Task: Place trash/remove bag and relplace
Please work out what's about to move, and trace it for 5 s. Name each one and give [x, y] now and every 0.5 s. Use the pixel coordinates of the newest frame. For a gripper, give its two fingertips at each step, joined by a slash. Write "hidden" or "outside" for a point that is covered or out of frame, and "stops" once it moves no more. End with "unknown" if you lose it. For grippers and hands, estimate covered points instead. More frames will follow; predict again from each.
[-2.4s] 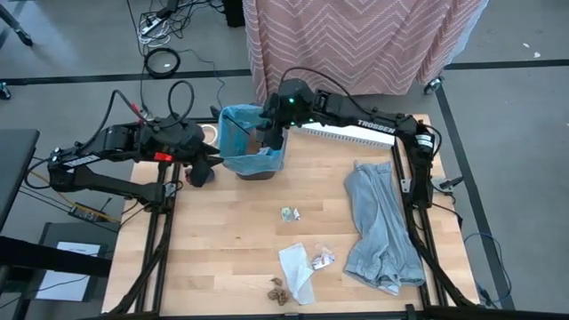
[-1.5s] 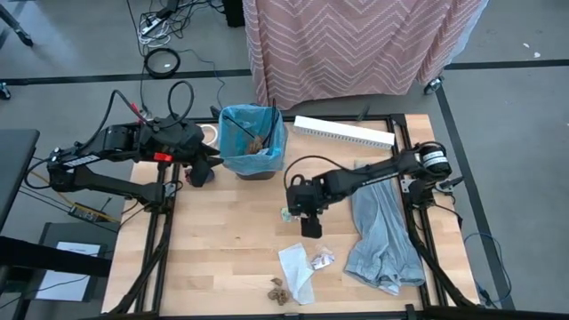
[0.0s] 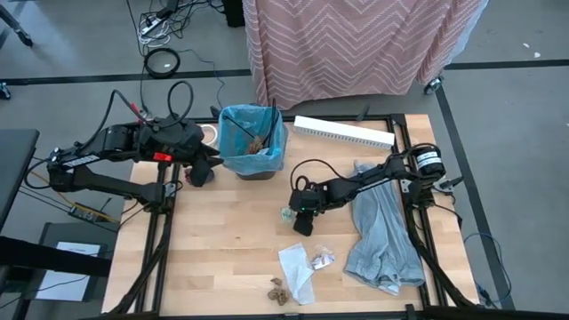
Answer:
robot's right gripper: [297, 216]/[299, 209] [292, 213]/[292, 212] [263, 132]/[263, 132] [262, 126]/[264, 123] [272, 195]/[271, 179] [288, 224]/[288, 209] [285, 219]/[287, 205] [283, 220]/[285, 206] [287, 213]/[287, 210] [268, 191]/[268, 191] [265, 117]/[266, 115]

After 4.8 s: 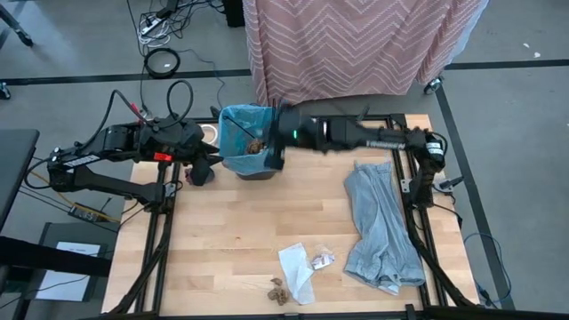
small green wrapper: hidden [265, 127] [259, 140] [256, 146] stops
robot's right gripper: [260, 134]/[260, 134] [265, 119]/[268, 111] [287, 197]/[287, 186] [320, 278]/[318, 266] [324, 266]/[324, 252] [325, 257]/[325, 256] [320, 267]/[320, 256] [319, 266]/[319, 252] [317, 265]/[315, 253] [316, 256]/[316, 256] [288, 211]/[288, 211]

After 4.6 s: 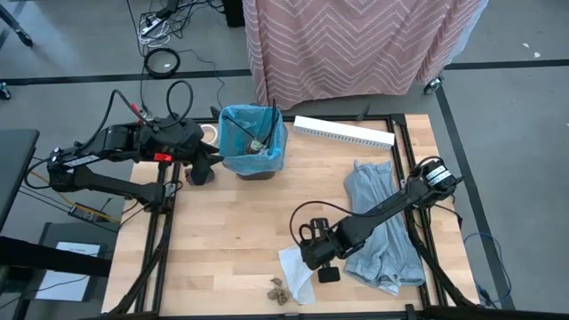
robot's right gripper: [313, 253]/[313, 253] [279, 191]/[279, 191] [259, 114]/[259, 114] [253, 132]/[254, 123] [311, 214]/[308, 200] [333, 258]/[333, 244] [311, 251]/[314, 238] [315, 260]/[321, 249] [326, 254]/[330, 248] [311, 230]/[311, 230] [297, 229]/[297, 228]

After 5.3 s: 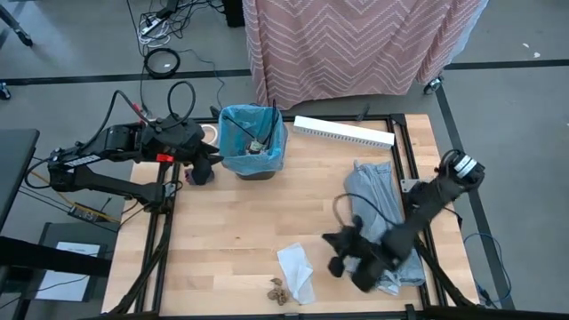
clear plastic wrapper: [316, 251] [313, 248] [310, 245] [301, 230] [284, 196] [258, 133] [258, 140] stops
robot's left gripper: [220, 151]/[224, 158] [219, 146]/[224, 154] [222, 145]/[227, 153] [225, 145]/[230, 153] [230, 142]/[235, 150] [222, 131]/[228, 139] [204, 128]/[209, 136] [241, 173]/[241, 183] [272, 220]/[268, 230] [285, 248]/[281, 258] [295, 255]/[291, 264]
robot's right gripper: [322, 235]/[322, 235] [324, 248]/[330, 238] [314, 242]/[323, 228] [314, 228]/[314, 227] [289, 186]/[289, 186] [255, 116]/[255, 116] [256, 132]/[259, 125] [289, 161]/[291, 142] [326, 191]/[327, 171] [341, 208]/[342, 188] [359, 214]/[360, 195]

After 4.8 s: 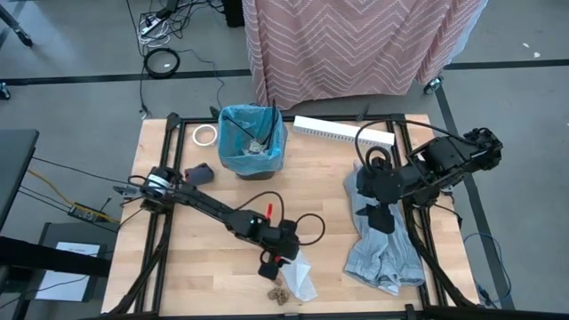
white paper napkin: [295, 271] [299, 265] [307, 238] [286, 148] [255, 119] [255, 144] [243, 150] stops
robot's left gripper: [294, 254]/[289, 263] [291, 255]/[289, 259] [300, 233]/[299, 233] [273, 144]/[273, 144] [240, 122]/[241, 123] [245, 136]/[246, 142] [257, 190]/[254, 200] [266, 247]/[261, 257] [277, 280]/[273, 291] [283, 290]/[279, 300] [276, 296]/[273, 303]
robot's right gripper: [358, 214]/[359, 195] [359, 214]/[360, 196] [367, 213]/[368, 199] [367, 209]/[369, 196] [365, 208]/[368, 195] [367, 211]/[369, 197] [367, 212]/[369, 198] [366, 221]/[368, 206] [363, 234]/[365, 220] [363, 244]/[365, 230] [362, 246]/[364, 232]

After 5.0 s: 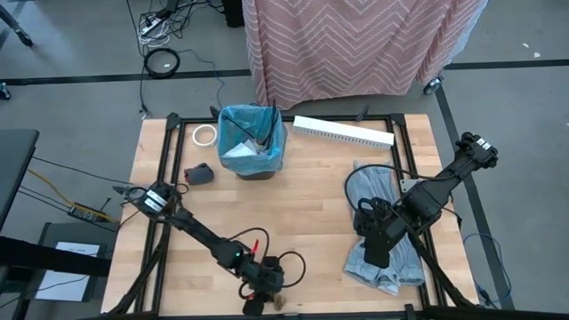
crumpled brown clump: [276, 300] [277, 276] [273, 224] [261, 181] [252, 147] stops
small brown scrap: hidden hidden [276, 282] [276, 282] [276, 282] [276, 282] [276, 282] [276, 282] [276, 282] hidden [271, 120]
robot's left gripper: [276, 296]/[273, 303] [276, 283]/[276, 284] [267, 190]/[267, 190] [239, 128]/[241, 131] [244, 138]/[248, 146] [219, 153]/[221, 163] [212, 155]/[213, 165] [210, 156]/[211, 166] [209, 157]/[210, 167] [211, 154]/[212, 164] [207, 133]/[212, 142]
robot's right gripper: [362, 246]/[364, 232] [363, 245]/[365, 233] [356, 237]/[359, 225] [347, 223]/[351, 211] [324, 224]/[328, 212] [281, 265]/[280, 253] [282, 283]/[283, 270] [276, 292]/[275, 277] [275, 282]/[275, 276] [270, 253]/[270, 252] [279, 136]/[279, 136]

